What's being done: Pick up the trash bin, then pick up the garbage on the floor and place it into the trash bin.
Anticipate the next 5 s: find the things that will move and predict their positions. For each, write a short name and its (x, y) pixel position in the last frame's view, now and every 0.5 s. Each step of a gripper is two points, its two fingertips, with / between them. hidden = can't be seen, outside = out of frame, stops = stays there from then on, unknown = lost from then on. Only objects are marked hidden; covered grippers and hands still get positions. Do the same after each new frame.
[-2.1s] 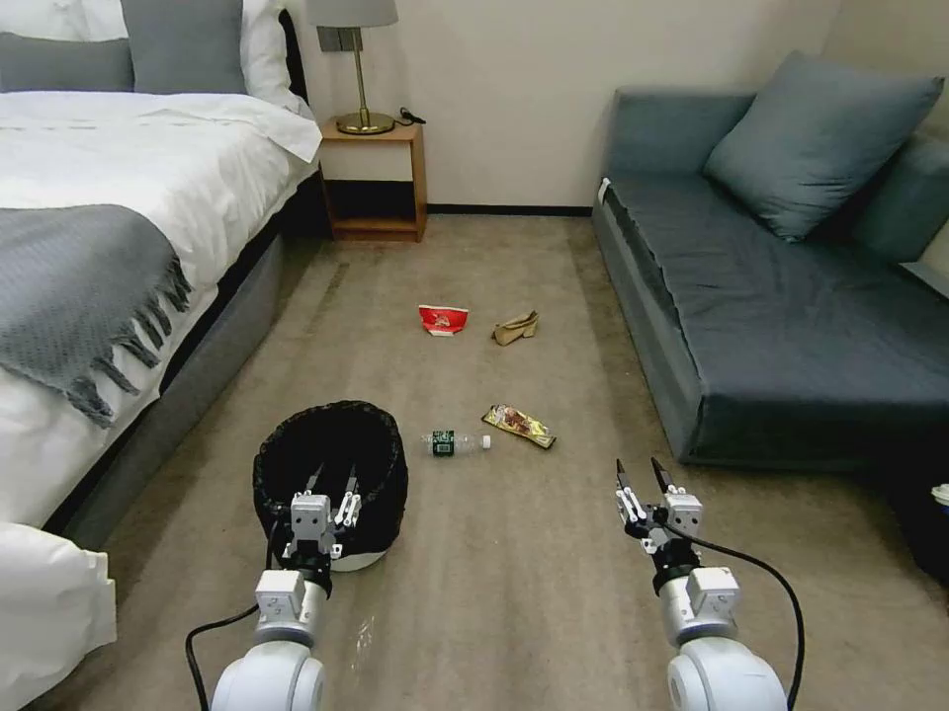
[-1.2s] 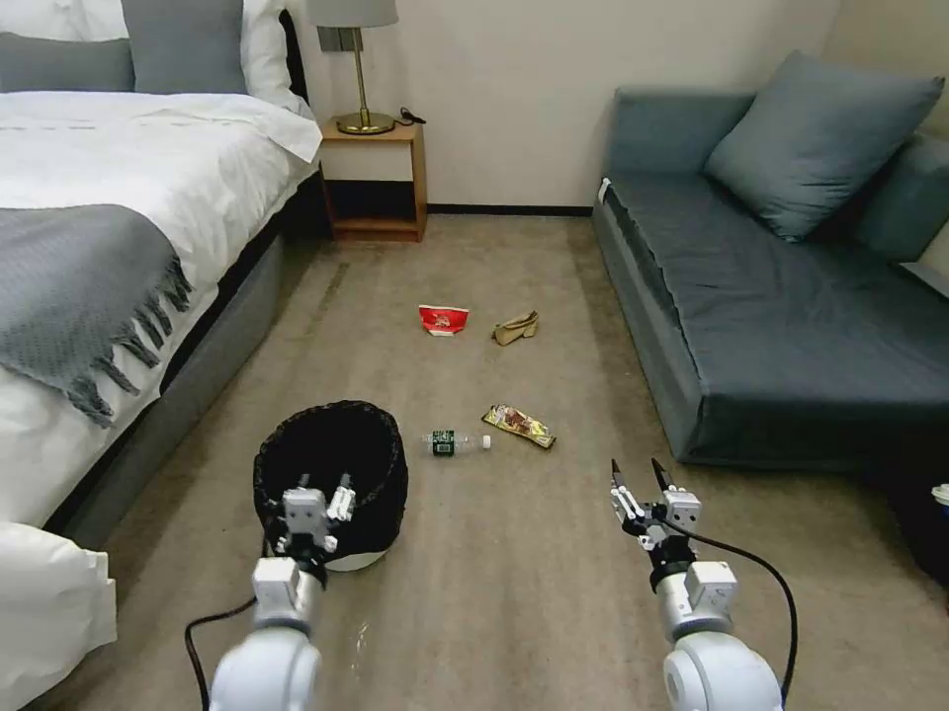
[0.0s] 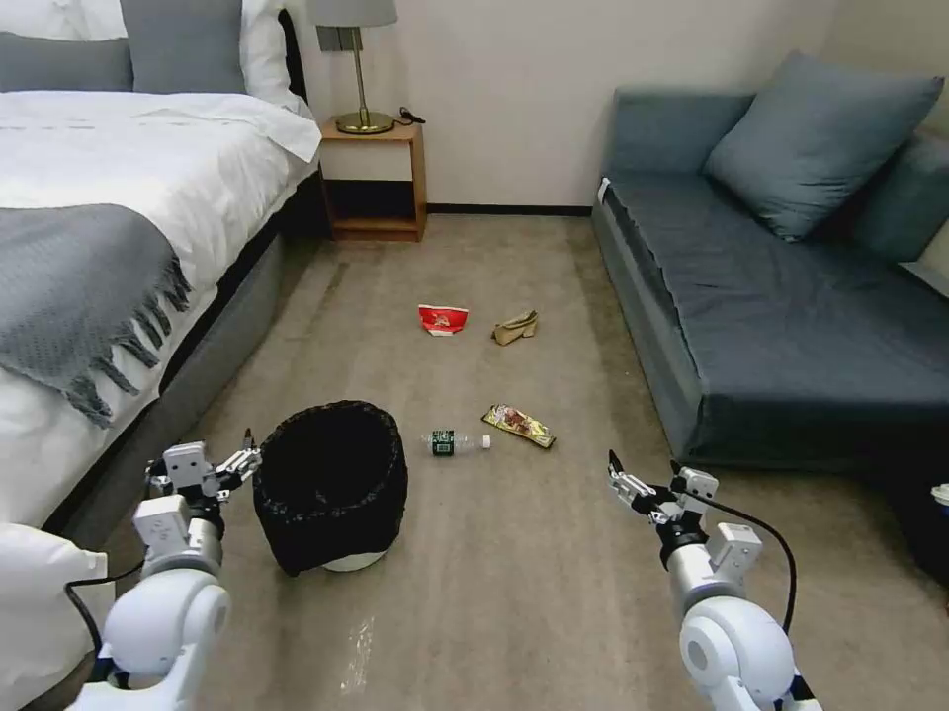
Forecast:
trash bin with black liner: (331, 486) (331, 486) (331, 486) (329, 486) (326, 486) (311, 485) (289, 489) (265, 493) (258, 497) (262, 500) (266, 503)
robot's left gripper: (181, 446)/(252, 433) (208, 458)/(269, 437) (220, 475)/(276, 452) (240, 484)/(291, 463) (260, 483)/(282, 474) (253, 477)/(256, 476) (222, 466)/(225, 465) (193, 463)/(196, 462) (189, 473)/(192, 472) (195, 474)/(199, 474) (198, 479)/(201, 478)

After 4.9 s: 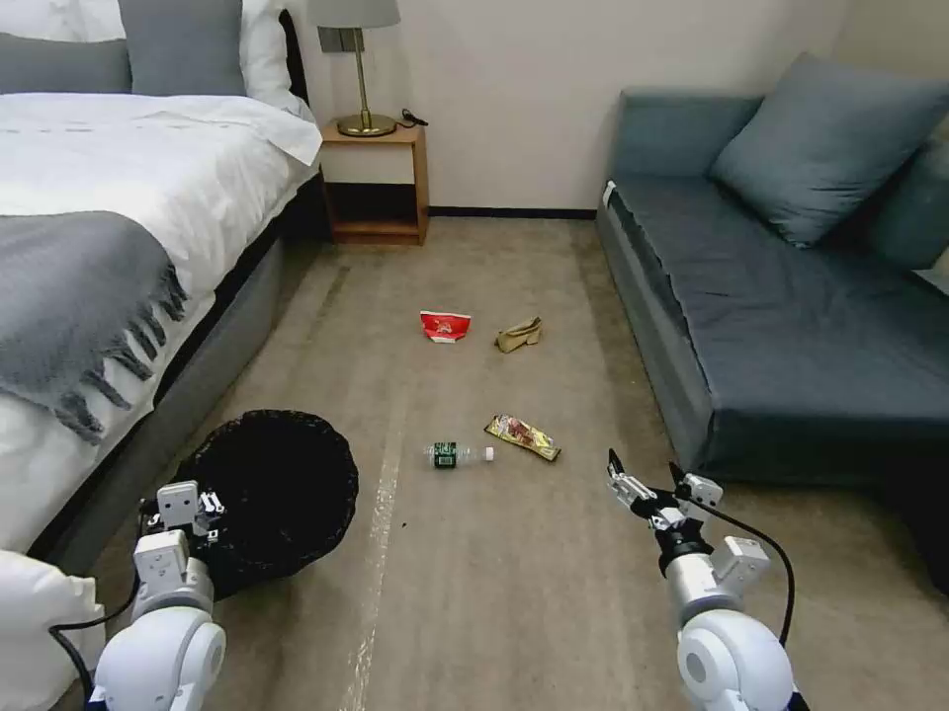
trash bin with black liner: (265, 502) (269, 505) (271, 507) (274, 507) (276, 505) (277, 504) (287, 498) (299, 488) (292, 487) (283, 484) (291, 480)
clear plastic bottle with green label: (457, 455) (456, 474) (454, 499) (452, 533) (451, 576) (449, 612) (449, 621) stops
yellow snack wrapper: (523, 437) (525, 455) (526, 478) (531, 510) (534, 547) (536, 579) (537, 587) stops
flattened red paper cup: (445, 326) (444, 337) (442, 351) (440, 369) (440, 390) (437, 407) stops
robot's left gripper: (197, 478)/(201, 477) (203, 480)/(206, 479) (205, 481)/(209, 480) (210, 482)/(213, 481) (211, 481)/(214, 480) (212, 481)/(215, 480) (219, 471)/(223, 470) (248, 467)/(251, 466) (230, 466)/(233, 465) (221, 459)/(224, 458) (222, 452)/(225, 451)
robot's right gripper: (672, 466)/(613, 452) (671, 468)/(613, 454) (669, 467)/(611, 454) (669, 469)/(611, 456) (666, 469)/(609, 457) (661, 470)/(603, 460) (641, 439)/(584, 448) (571, 442)/(526, 471) (495, 517)/(462, 562) (479, 567)/(454, 620) (449, 583)/(427, 640)

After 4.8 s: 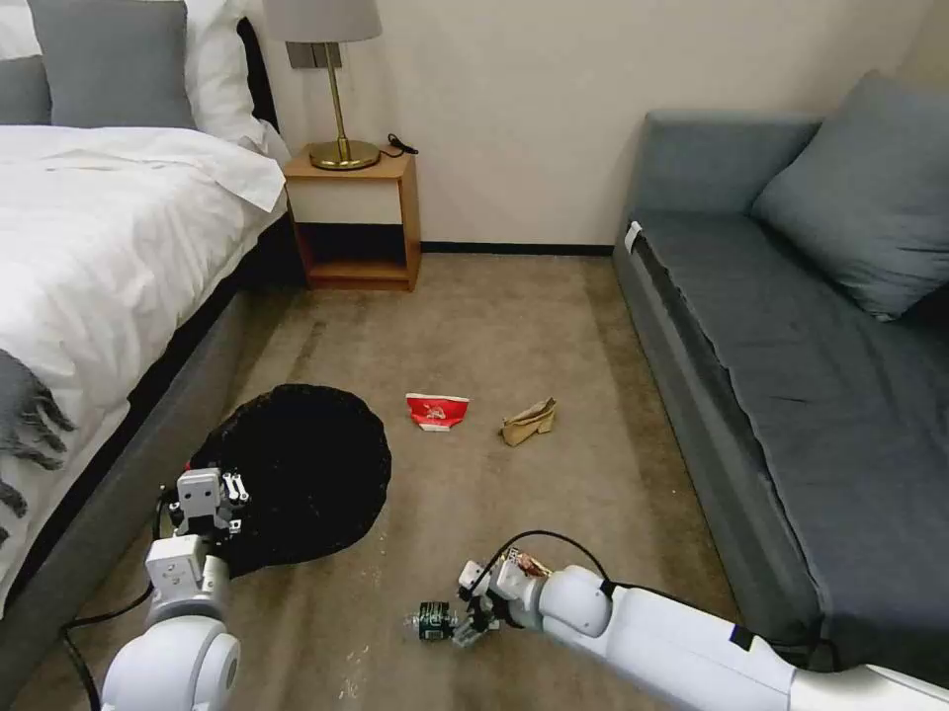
trash bin with black liner: (291, 480) (292, 481) (290, 483) (286, 486) (285, 490) (297, 490) (313, 485) (321, 480) (314, 478) (301, 484) (296, 496)
clear plastic bottle with green label: (449, 621) (450, 622) (464, 587) (490, 521) (499, 458) (430, 427) (382, 443) (358, 465) (329, 480) (292, 499) (284, 511)
robot's left gripper: (224, 453)/(228, 453) (223, 454)/(226, 453) (227, 456)/(230, 455) (215, 460)/(218, 459) (216, 462)/(220, 462) (231, 464)/(234, 464) (252, 453)/(255, 453) (265, 452)/(268, 451) (261, 452)/(263, 452) (236, 459)/(240, 458) (240, 471)/(243, 471)
robot's right gripper: (461, 573)/(438, 628) (437, 589)/(416, 647) (436, 603)/(427, 631) (453, 563)/(446, 578) (503, 441)/(491, 450) (434, 411)/(419, 421) (379, 418)/(363, 426) (363, 441)/(343, 453) (382, 423)/(333, 453) (493, 440)/(453, 478) (563, 507)/(529, 546)

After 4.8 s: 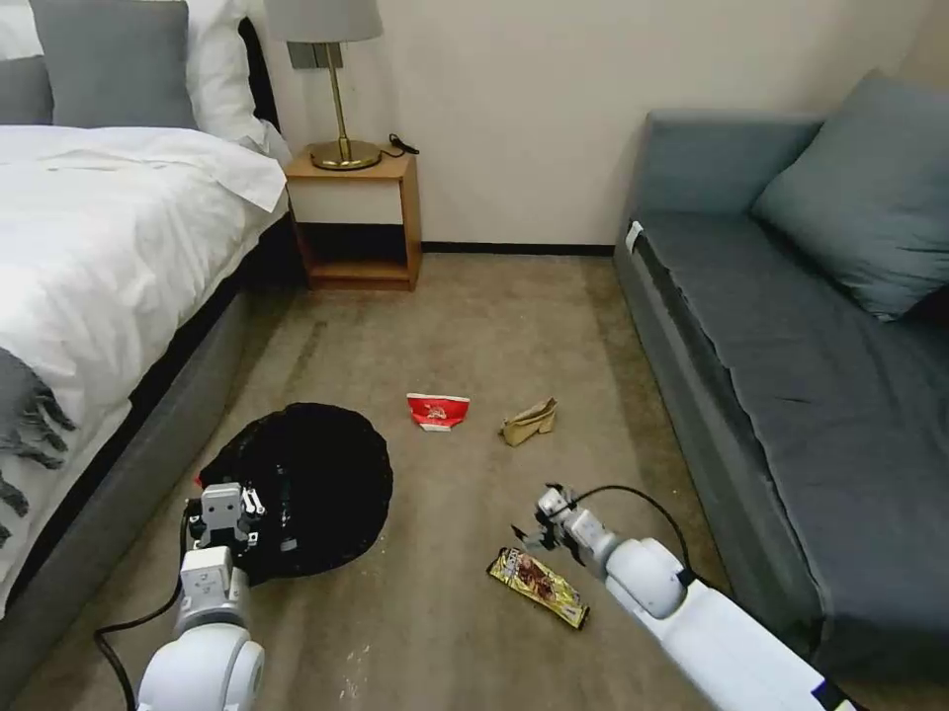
trash bin with black liner: (297, 493) (296, 500) (295, 504) (296, 504) (298, 504) (300, 504) (302, 504) (305, 506) (307, 508) (322, 501) (341, 492)
clear plastic bottle with green label: (285, 510) (284, 514) (283, 517) (283, 517) (285, 517) (287, 516) (289, 515) (291, 516) (294, 517) (312, 511) (333, 501)
yellow snack wrapper: (537, 587) (537, 587) (537, 587) (536, 587) (535, 586) (533, 585) (531, 584) (522, 547) (513, 510) (445, 412) (378, 448)
robot's left gripper: (239, 467)/(242, 467) (236, 473)/(239, 473) (237, 477)/(240, 477) (237, 478)/(240, 477) (239, 476)/(242, 476) (244, 478)/(247, 477) (243, 478)/(246, 478) (242, 479)/(245, 479) (247, 481)/(250, 480) (258, 476)/(261, 475) (274, 466)/(277, 466)
robot's right gripper: (548, 486)/(514, 525) (560, 535)/(527, 576) (562, 557)/(531, 597) (556, 568)/(529, 603) (555, 569)/(529, 603) (550, 575)/(533, 597) (544, 581)/(536, 590) (539, 577)/(539, 578) (525, 524)/(525, 524) (449, 408)/(449, 408) (383, 462)/(383, 462)

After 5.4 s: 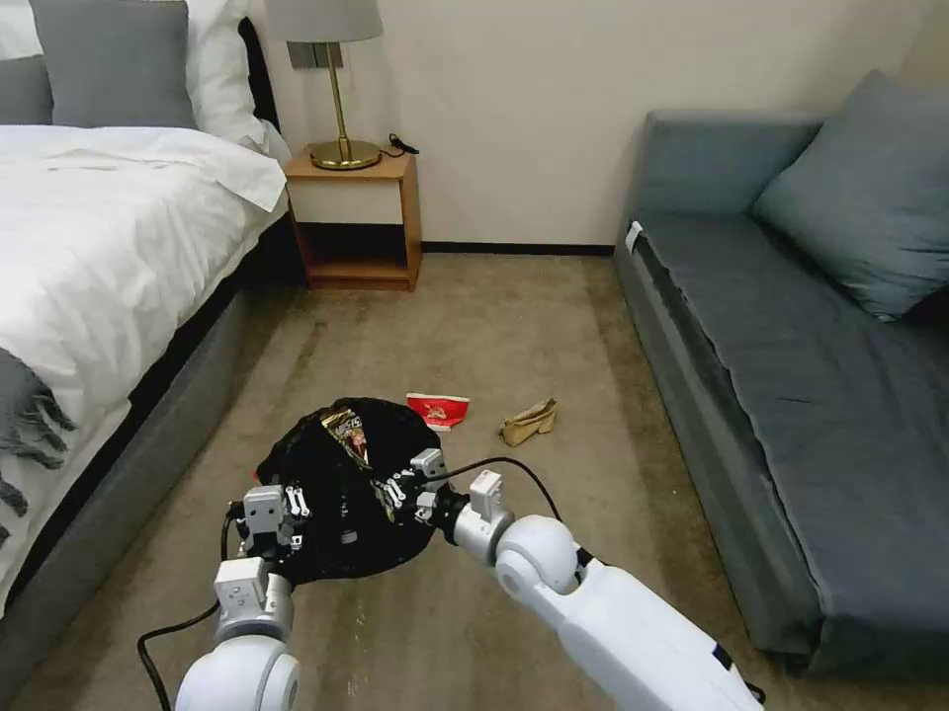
trash bin with black liner: (348, 490) (348, 489) (343, 488) (331, 487) (322, 490) (314, 493) stops
clear plastic bottle with green label: (344, 501) (342, 500) (335, 499) (320, 499) (313, 501) (307, 503) stops
yellow snack wrapper: (363, 462) (365, 480) (361, 497) (347, 514) (340, 516) (334, 519) stops
flattened red paper cup: (437, 412) (437, 412) (437, 412) (437, 412) (437, 412) (437, 415) (435, 428) (432, 450) (432, 478) (431, 505) (430, 528)
robot's left gripper: (288, 465)/(291, 464) (287, 460)/(290, 460) (286, 465)/(289, 464) (269, 462)/(272, 462) (258, 469)/(261, 469) stops
robot's right gripper: (369, 469)/(368, 469) (385, 467)/(366, 481) (412, 457)/(366, 491) (497, 416)/(448, 434) (570, 448)/(522, 459) (575, 450)/(528, 458) (570, 451)/(524, 460) (568, 454)/(522, 464) (565, 455)/(520, 465) (563, 454)/(518, 466) (547, 461)/(502, 481)

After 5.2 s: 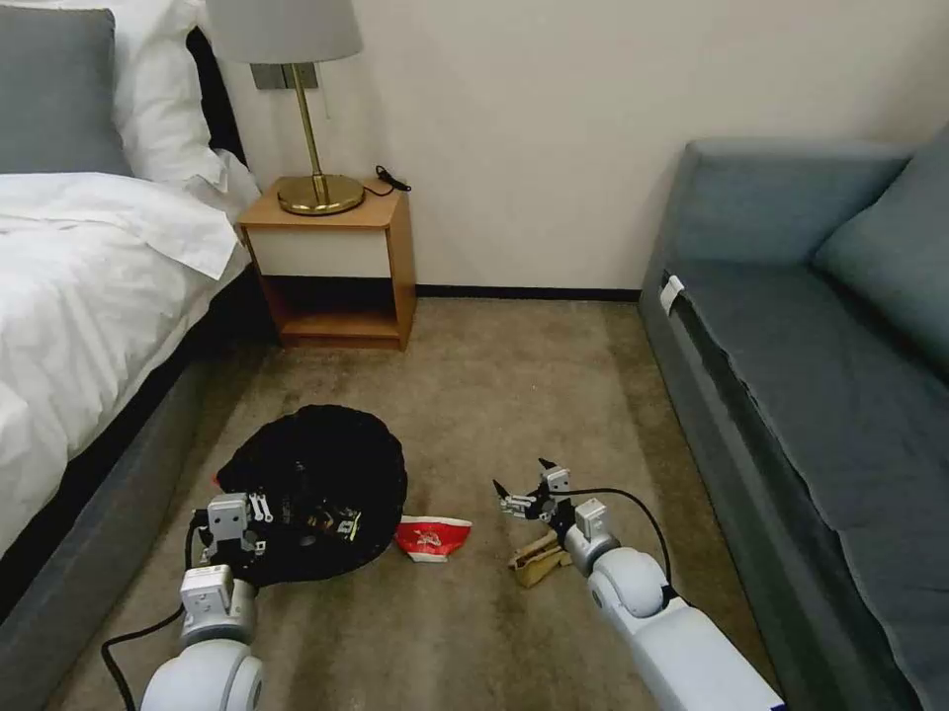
trash bin with black liner: (311, 495) (307, 483) (302, 475) (297, 477) (302, 476) (305, 478) (306, 479) (305, 482) (305, 484) (309, 482) (314, 481)
yellow snack wrapper: (329, 520) (328, 508) (326, 500) (321, 502) (325, 501) (327, 503) (329, 503) (327, 507) (325, 510) (328, 508) (334, 507)
flattened red paper cup: (430, 538) (428, 538) (427, 537) (425, 534) (423, 532) (425, 537) (426, 537) (437, 518) (455, 459) (419, 407) (356, 401)
robot's left gripper: (251, 470)/(253, 470) (239, 464)/(242, 463) (239, 454)/(242, 453) (237, 454)/(239, 453) (242, 453)/(245, 452) (245, 456)/(247, 455) (246, 455)/(249, 454) (246, 457)/(249, 456) (244, 462)/(247, 461) (252, 459)/(255, 459) (260, 458)/(262, 457)
robot's right gripper: (539, 461)/(494, 482) (498, 477)/(459, 507) (447, 498)/(417, 539) (425, 519)/(400, 564) (419, 507)/(394, 551) (432, 508)/(411, 551) (429, 517)/(419, 538) (429, 523)/(428, 523) (464, 460)/(464, 460) (426, 385)/(426, 385) (341, 418)/(341, 418)

